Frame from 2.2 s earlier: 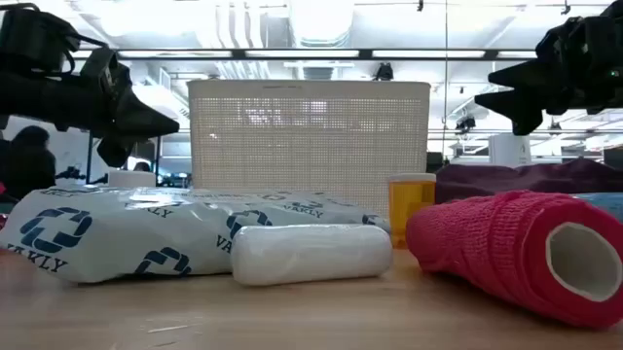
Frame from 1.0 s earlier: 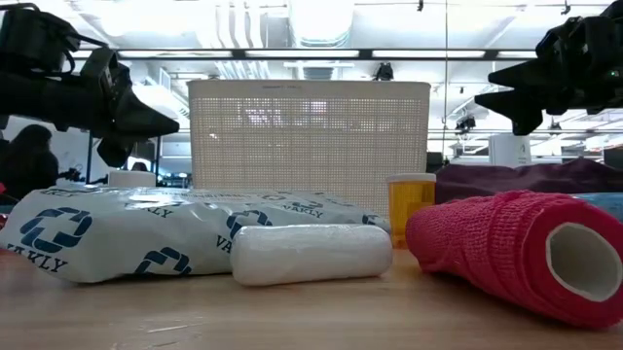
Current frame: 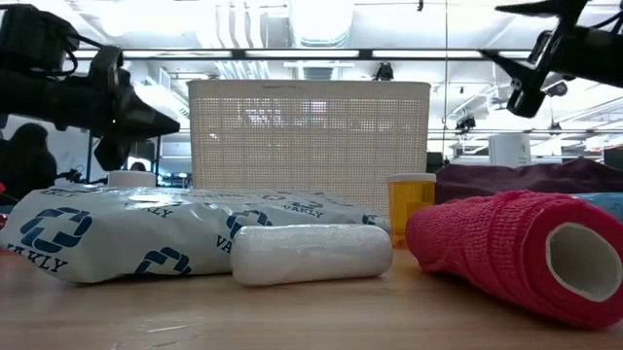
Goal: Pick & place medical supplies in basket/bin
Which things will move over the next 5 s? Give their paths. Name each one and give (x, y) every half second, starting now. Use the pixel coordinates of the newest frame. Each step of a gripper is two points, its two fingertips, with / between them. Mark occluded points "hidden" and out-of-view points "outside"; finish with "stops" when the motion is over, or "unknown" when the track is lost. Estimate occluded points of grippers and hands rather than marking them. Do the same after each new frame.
amber pill bottle with white cap: (412, 211) (412, 211) (412, 211) (412, 211) (409, 210) (408, 209) (408, 209) (404, 184) (382, 52) hidden hidden
robot's left gripper: (179, 136)/(179, 136) (180, 136)/(180, 136) (175, 107)/(175, 97) (170, 105)/(167, 90) (169, 106)/(167, 92) (169, 107)/(167, 93) (169, 108)/(167, 94) (170, 109)/(169, 96) (172, 107)/(170, 93) (176, 107)/(174, 93) (176, 121)/(176, 95)
robot's right gripper: (491, 13)/(476, 49) (455, 30)/(457, 65) (479, 90)/(480, 120) (439, 144)/(423, 155) (409, 190)/(399, 194) (393, 227)/(395, 227) (398, 238)/(401, 233) (396, 231)/(399, 229) (363, 62)/(370, 68) (343, 84)/(353, 91) (325, 107)/(339, 111)

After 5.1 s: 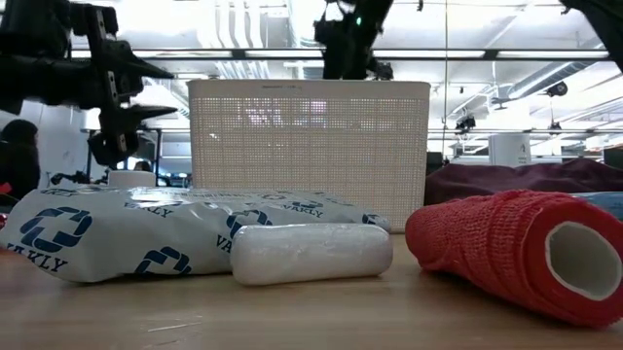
white pill bottle: (132, 200) (132, 200) (132, 200) (132, 200) (132, 200) (133, 196) (176, 46) hidden hidden hidden hidden
robot's left gripper: (175, 115)/(174, 87) (135, 100)/(133, 84) (134, 127)/(127, 112) (100, 175)/(99, 171) (124, 200)/(137, 199) (135, 212)/(144, 211) (179, 36)/(188, 27) (252, 72)/(264, 65) (216, 30)/(230, 4) (23, 76)/(31, 46) (5, 199)/(50, 183)
robot's right gripper: (324, 92)/(338, 97) (371, 59)/(385, 65) (435, 88)/(447, 92) (458, 107)/(471, 110) (448, 102)/(462, 106) (436, 100)/(452, 103) (426, 76)/(445, 77) (422, 75)/(443, 77) (426, 83)/(444, 85) (421, 98)/(438, 102) (423, 103)/(439, 107)

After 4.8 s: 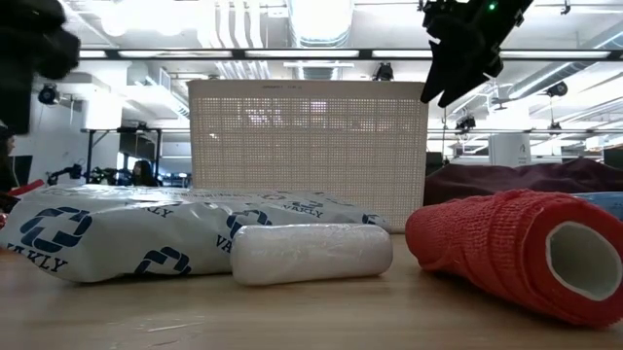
orange pill bottle: (18, 228) (18, 228) (18, 228) (62, 165) (174, 68) hidden hidden hidden hidden hidden hidden
robot's left gripper: outside/(24, 138) outside/(11, 190) outside (1, 222)/(14, 219) (185, 33)/(199, 24) (254, 82)/(269, 74) (258, 40)/(270, 11) (265, 39)/outside (417, 83)/(417, 78) (496, 140)/(496, 140) (452, 239)/(452, 239)
robot's right gripper: (423, 103)/(439, 107) (423, 102)/(440, 108) (423, 102)/(440, 108) (423, 103)/(440, 107) (422, 101)/(440, 103) (421, 100)/(440, 103) (462, 103)/(470, 129) outside outside outside outside

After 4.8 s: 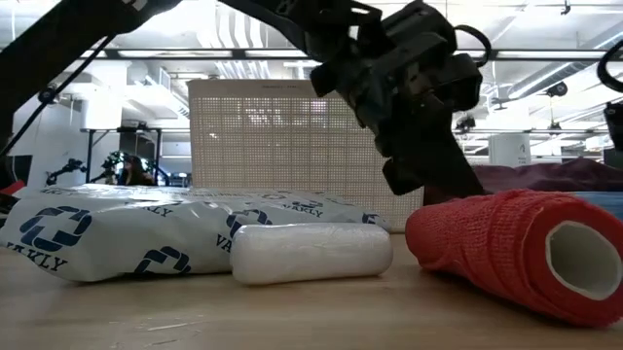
blue plastic first aid box: (605, 225) (589, 224) (560, 167) (576, 145) (615, 226) (615, 226) (608, 227) (605, 227) (598, 199) (593, 184) (600, 221)
red bandage roll: (517, 256) (517, 256) (507, 253) stops
white wrapped gauze roll: (311, 255) (311, 255) (304, 254) (294, 254) stops
robot's left gripper: (474, 197)/(474, 197) (467, 244)/(467, 244) (448, 253)/(448, 253) (491, 200)/(491, 200) (467, 211)/(467, 211) (510, 134)/(510, 134) (528, 135)/(528, 135) (498, 180)/(498, 180) (522, 199)/(522, 199) (516, 210)/(516, 210) (504, 224)/(504, 224)
robot's right gripper: outside outside (621, 58)/(613, 83) (522, 55)/(526, 83) outside outside outside outside outside (577, 78)/(584, 81) (495, 65)/(506, 71)

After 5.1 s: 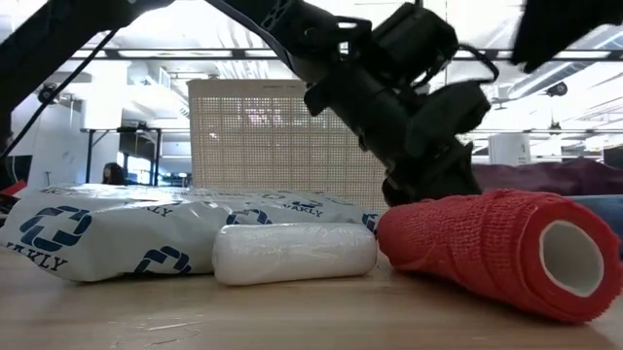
blue plastic first aid box: (602, 228) (602, 228) (602, 228) (602, 228) (586, 228) (546, 229) (508, 229) (504, 229) (483, 215) (431, 162) (476, 162)
red bandage roll: (503, 254) (503, 254) (503, 254) (503, 254) (503, 254) (485, 252) (466, 251) (466, 251) (459, 250) stops
white wrapped gauze roll: (294, 254) (294, 254) (294, 254) (294, 254) (294, 254) (270, 254) (236, 255) (227, 256) stops
white Vakly package: (187, 233) (187, 233) (187, 233) (187, 233) (187, 233) (185, 232) (182, 231) (164, 233) (151, 233) (144, 233) (142, 233)
robot's left gripper: (497, 231)/(497, 231) (564, 93)/(564, 93) (557, 173)/(557, 173) (501, 201)/(501, 201) (456, 174)/(456, 174) (495, 170)/(495, 170) (410, 150)/(410, 150) (336, 230)/(336, 230) (352, 218)/(352, 218) (352, 228)/(352, 228) (357, 226)/(357, 226)
robot's right gripper: (521, 62)/(532, 70) outside outside outside (616, 180)/outside outside (603, 246)/(605, 246) (578, 251)/(580, 251) (518, 244)/(520, 244) (402, 107)/(403, 108) (362, 103)/(363, 104)

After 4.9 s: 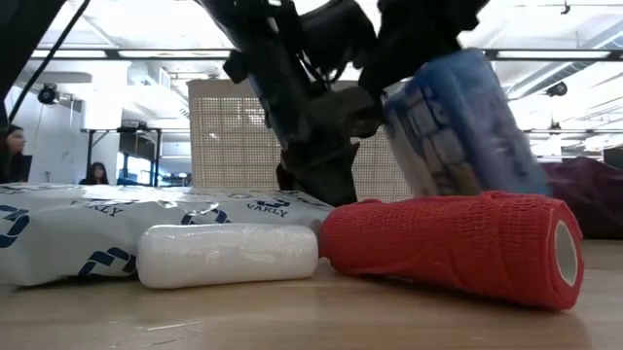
blue plastic first aid box: (463, 146) (526, 226) (526, 226) (526, 226) (469, 199) (414, 144) (490, 196) (535, 227) (533, 227) (529, 227) (524, 227)
robot's left gripper: (357, 228)/(357, 228) (368, 213)/(368, 213) (396, 202)/(396, 202) (393, 205)/(393, 205) (367, 231)/(367, 231) (356, 248)/(356, 248) (370, 235)/(370, 235) (382, 223)/(382, 223) (423, 173)/(423, 173) (397, 212)/(397, 212) (361, 248)/(361, 248)
robot's right gripper: (362, 93)/(364, 94) (428, 61)/(435, 68) outside (600, 243)/(613, 245) (497, 191)/(505, 194) (422, 95)/(430, 102) (391, 97)/(398, 102) (556, 114)/(574, 120) (609, 209)/outside (587, 197)/outside (588, 165)/outside

